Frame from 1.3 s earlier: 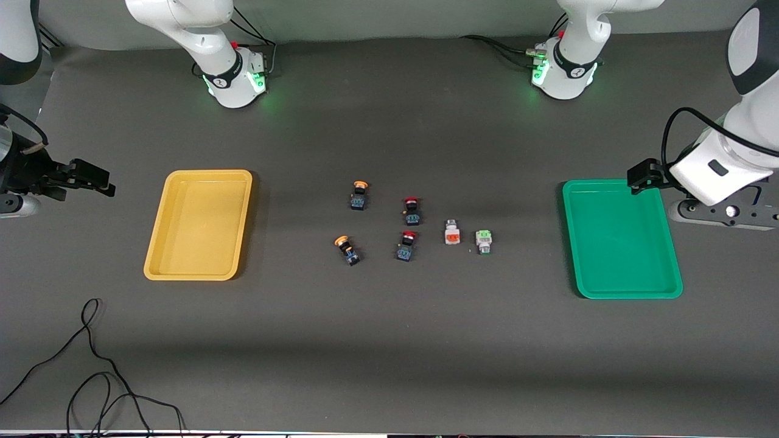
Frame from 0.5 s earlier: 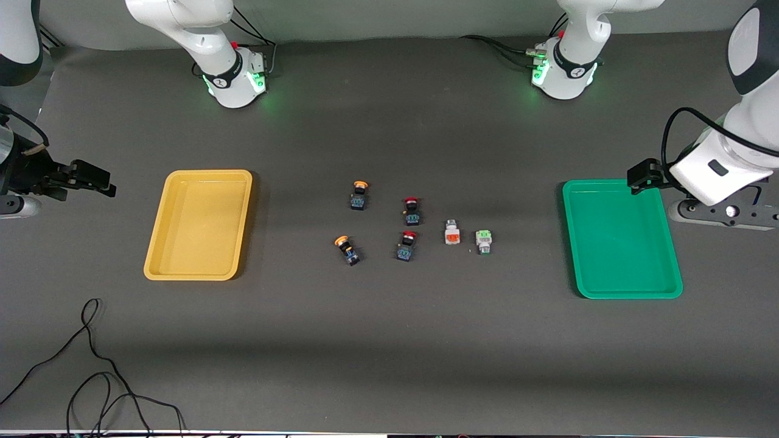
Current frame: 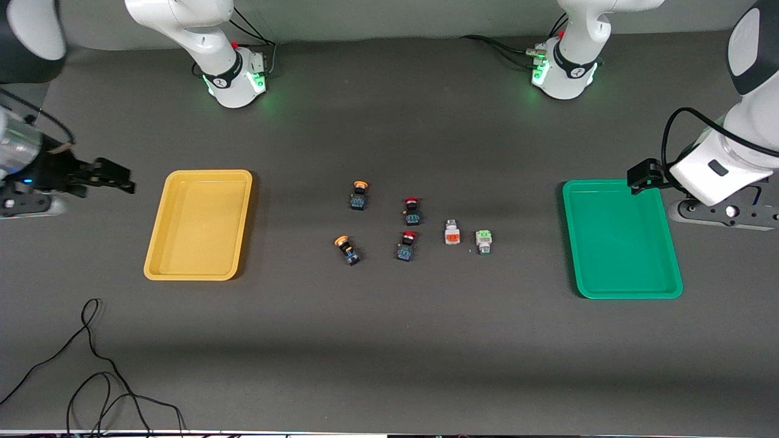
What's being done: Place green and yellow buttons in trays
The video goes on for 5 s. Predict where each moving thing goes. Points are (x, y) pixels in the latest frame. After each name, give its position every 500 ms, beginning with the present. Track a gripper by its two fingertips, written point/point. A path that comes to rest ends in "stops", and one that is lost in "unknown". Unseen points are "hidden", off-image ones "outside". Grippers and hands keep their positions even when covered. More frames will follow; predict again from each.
yellow-capped black button: (359, 195) (359, 195) (359, 195) (359, 195) (359, 195) (359, 195) (352, 195) (305, 200) (249, 206) (153, 221) (167, 229)
robot's left gripper: (635, 190)/(690, 195) (635, 190)/(690, 195) (635, 190)/(689, 195) (635, 190)/(689, 195) (632, 190)/(685, 195) (583, 197)/(632, 201) (532, 231)/(569, 232) (484, 238)/(516, 237) (467, 238)/(497, 236) (472, 239)/(494, 237) (477, 241)/(491, 239)
robot's right gripper: (87, 193)/(131, 190) (206, 169)/(250, 169) (318, 138)/(359, 139) (331, 156)/(368, 157) (341, 191)/(372, 191) (345, 204)/(368, 204) (353, 206)/(366, 206) (333, 194)/(349, 194) (234, 226)/(252, 224) (142, 236)/(159, 233) (165, 240)/(179, 237)

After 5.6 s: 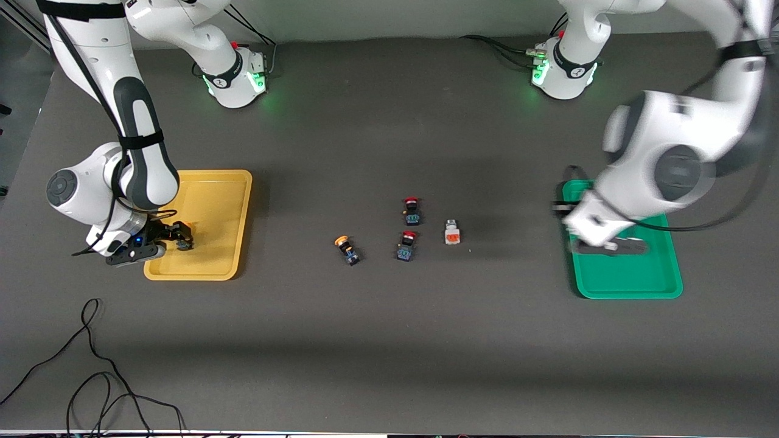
yellow-capped black button: (347, 249) (347, 249) (347, 249) (347, 249) (347, 249) hidden hidden (310, 225) (203, 229) (202, 231) (215, 237)
robot's left gripper: (565, 216)/(582, 216) (645, 233)/(662, 235) (638, 236)/(653, 239) (636, 236)/(650, 239) (630, 232)/(664, 237) (615, 224)/(650, 231) (518, 229)/(553, 229) (458, 240)/(490, 238) (448, 240)/(478, 237) (441, 236)/(470, 233) (452, 240)/(465, 238)
robot's right gripper: (165, 247)/(188, 242) (143, 255)/(177, 246) (224, 244)/(263, 238) (302, 249)/(338, 238) (331, 263)/(363, 252) (336, 262)/(363, 253) (345, 257)/(355, 254) (301, 242)/(314, 240) (198, 241)/(211, 240) (196, 240)/(207, 239) (206, 238)/(217, 237)

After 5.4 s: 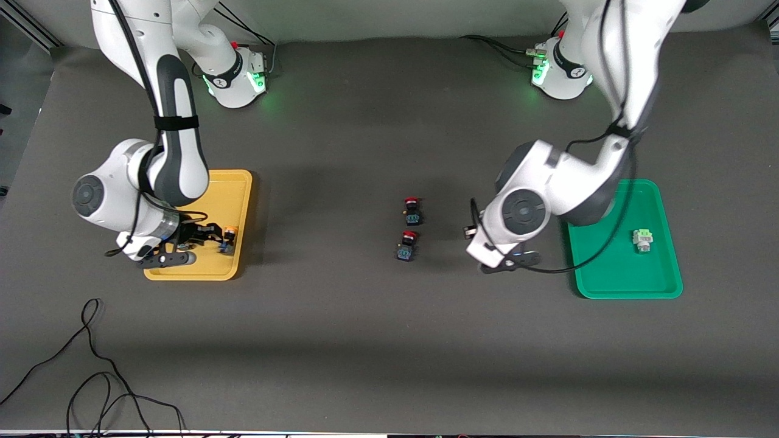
orange and white button: hidden hidden (628, 230) (614, 234) (608, 235) (602, 236) stops
robot's left gripper: (480, 233)/(496, 229) (575, 227)/(593, 227) (617, 239)/(634, 242) (601, 242)/(615, 244) (592, 239)/(606, 241) (591, 238)/(622, 243) (624, 217)/(666, 222) (649, 181)/(701, 187) (654, 178)/(709, 185) (642, 178)/(695, 185) (641, 183)/(696, 190)
robot's right gripper: (203, 242)/(220, 240) (187, 242)/(219, 237) (158, 234)/(195, 227) (114, 217)/(158, 208) (92, 207)/(138, 201) (70, 196)/(113, 191) stops

